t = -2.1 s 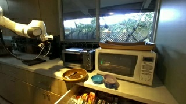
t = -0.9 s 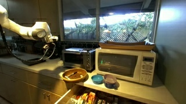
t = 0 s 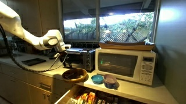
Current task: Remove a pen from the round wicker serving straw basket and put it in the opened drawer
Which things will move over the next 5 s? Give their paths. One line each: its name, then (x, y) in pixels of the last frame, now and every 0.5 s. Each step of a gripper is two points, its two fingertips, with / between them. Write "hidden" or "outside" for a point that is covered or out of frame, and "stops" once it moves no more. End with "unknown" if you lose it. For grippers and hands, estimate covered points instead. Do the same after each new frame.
pen: (71, 75) (71, 75) (71, 75) (71, 75) (71, 75) (71, 75) (71, 75) (71, 75) (73, 69) (72, 74) (76, 85)
gripper: (71, 67)/(66, 66) (73, 67)/(67, 65) (77, 70)/(72, 68) (74, 73)/(69, 71) (75, 75)/(70, 72) (75, 75)/(70, 73) (72, 76)/(70, 74) (72, 75)/(71, 75) (73, 70)/(72, 70) (71, 73)/(70, 73) (76, 85)/(75, 85)

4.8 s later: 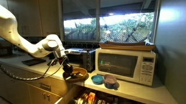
pen: (73, 76) (80, 99) (85, 102) hidden hidden hidden hidden hidden hidden hidden hidden
gripper: (73, 77)/(72, 77) (83, 98)/(81, 98) outside outside outside outside outside outside outside outside outside

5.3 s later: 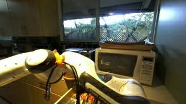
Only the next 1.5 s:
gripper: outside outside (145, 96)/(129, 103) (138, 67)/(123, 77)

